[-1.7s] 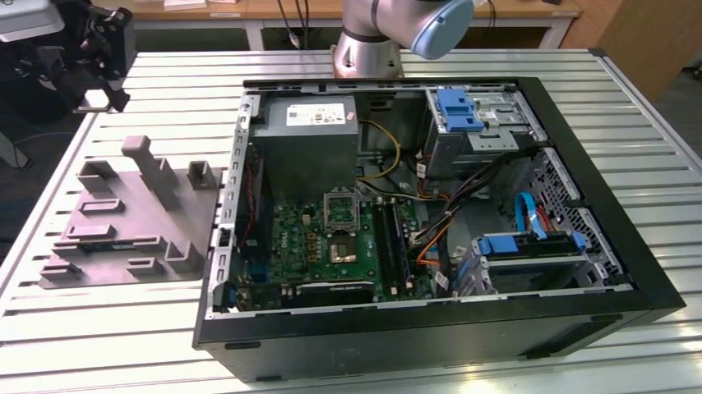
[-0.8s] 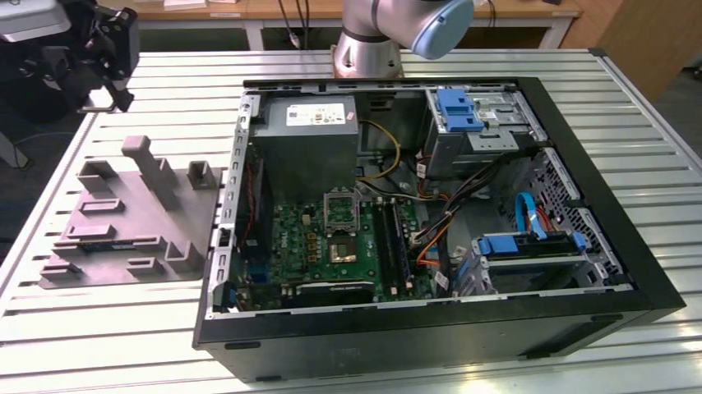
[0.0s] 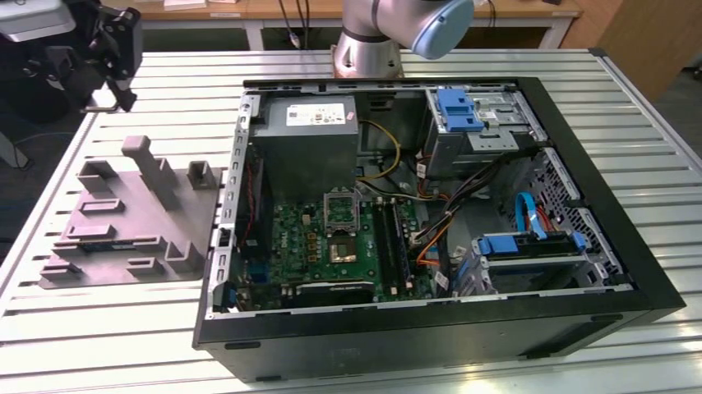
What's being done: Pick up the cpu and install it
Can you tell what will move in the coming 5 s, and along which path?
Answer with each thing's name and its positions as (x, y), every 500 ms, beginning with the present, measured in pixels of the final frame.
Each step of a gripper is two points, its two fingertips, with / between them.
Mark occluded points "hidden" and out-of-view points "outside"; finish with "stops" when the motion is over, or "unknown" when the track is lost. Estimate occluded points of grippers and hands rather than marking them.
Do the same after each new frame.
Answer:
square silver CPU: (101, 100) (103, 100) (105, 100) (106, 100) (108, 100) (109, 100) (111, 100) (113, 100) (115, 100) (117, 100) (122, 99)
gripper: (129, 113)/(94, 113) (131, 113)/(95, 113) (133, 112)/(97, 113) (135, 112)/(99, 113) (136, 112)/(100, 113) (137, 112)/(101, 112) (139, 112)/(103, 112) (141, 112)/(105, 112) (143, 112)/(107, 112) (145, 112)/(109, 112) (148, 112)/(113, 112)

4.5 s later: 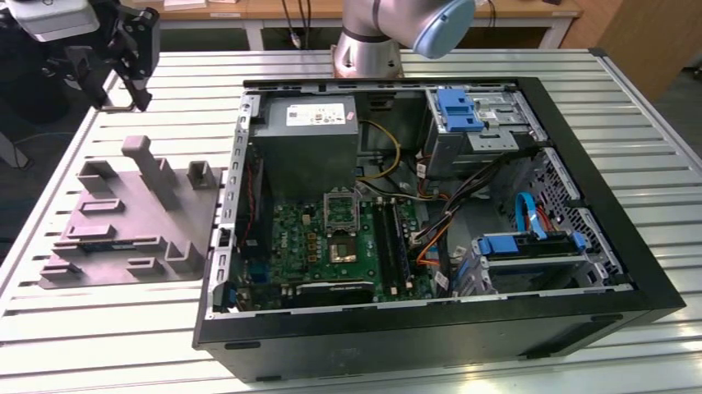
square silver CPU: (117, 100) (122, 99) (128, 98) (135, 98) (142, 98) (148, 98) (152, 98) (155, 98) (159, 98) (162, 97) (166, 97)
gripper: (145, 112)/(109, 112) (148, 112)/(113, 112) (154, 112)/(118, 112) (163, 111)/(127, 111) (169, 111)/(134, 111) (174, 111)/(138, 111) (177, 111)/(142, 111) (181, 110)/(145, 111) (184, 110)/(148, 110) (187, 110)/(152, 110) (190, 110)/(155, 110)

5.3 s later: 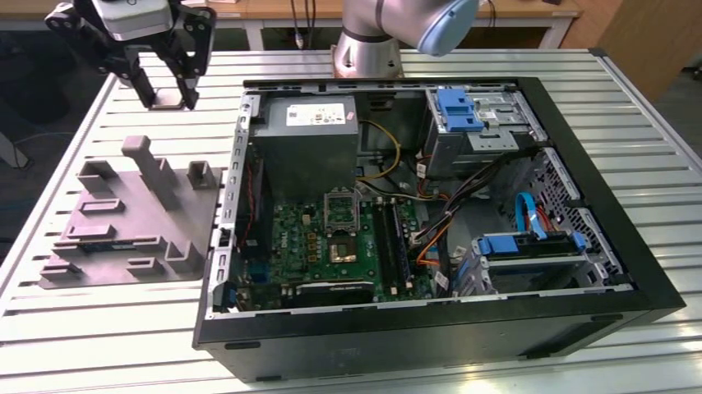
square silver CPU: (168, 97) (171, 97) (173, 97) (176, 97) (179, 97) (182, 97) (184, 97) (188, 97) (191, 97) (195, 97) (198, 97)
gripper: (192, 110)/(157, 110) (195, 110)/(160, 110) (198, 110)/(163, 110) (201, 109)/(165, 110) (202, 109)/(167, 110) (206, 109)/(171, 109) (208, 109)/(173, 109) (212, 109)/(176, 109) (216, 109)/(181, 109) (219, 109)/(184, 109) (222, 109)/(187, 109)

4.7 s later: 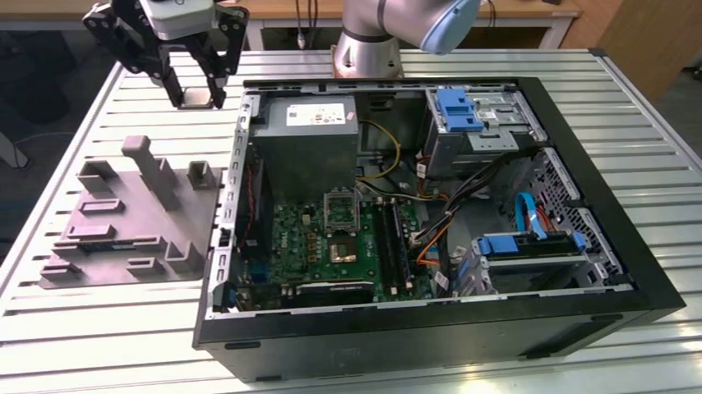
square silver CPU: (196, 97) (199, 97) (202, 97) (205, 96) (208, 96) (211, 96) (214, 96) (217, 96) (220, 96) (223, 96) (226, 96)
gripper: (220, 109)/(185, 109) (223, 108)/(188, 109) (226, 108)/(191, 109) (229, 108)/(194, 108) (232, 108)/(197, 108) (235, 108)/(200, 108) (237, 108)/(202, 108) (240, 108)/(205, 108) (243, 108)/(208, 108) (246, 107)/(211, 108) (248, 107)/(214, 107)

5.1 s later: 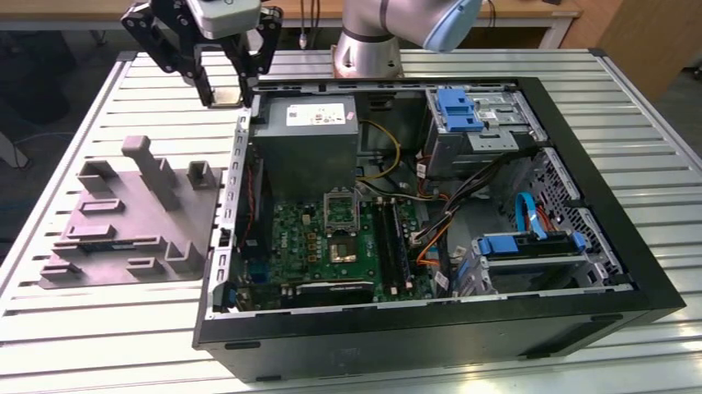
square silver CPU: (226, 96) (229, 96) (231, 96) (233, 96) (236, 96) (239, 96) (241, 95) (245, 95) (248, 95) (251, 95) (259, 95)
gripper: (249, 107)/(214, 107) (251, 107)/(216, 107) (253, 107)/(219, 107) (256, 107)/(221, 107) (258, 107)/(223, 107) (260, 107)/(226, 107) (264, 107)/(229, 107) (266, 107)/(231, 107) (268, 106)/(234, 107) (273, 106)/(239, 106) (281, 106)/(246, 106)

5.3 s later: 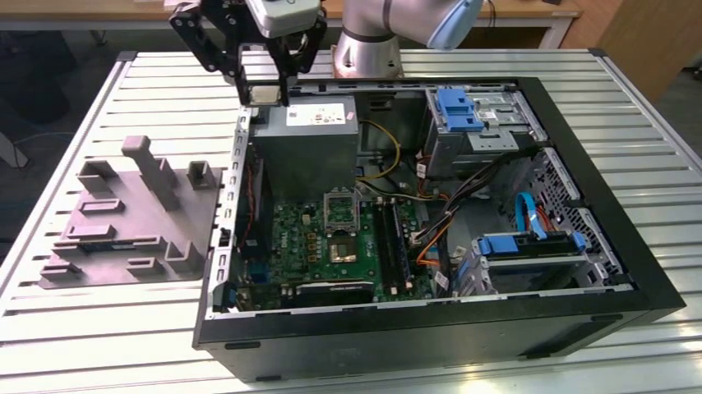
square silver CPU: (264, 95) (270, 95) (276, 94) (285, 94) (295, 94) (305, 94) (314, 101) (321, 108) (331, 112) (337, 115) (337, 115)
gripper: (285, 106)/(250, 106) (290, 105)/(256, 106) (297, 105)/(262, 105) (303, 105)/(269, 105) (311, 105)/(277, 105) (325, 104)/(291, 104) (332, 110)/(298, 110) (341, 119)/(307, 119) (355, 124)/(321, 124) stops

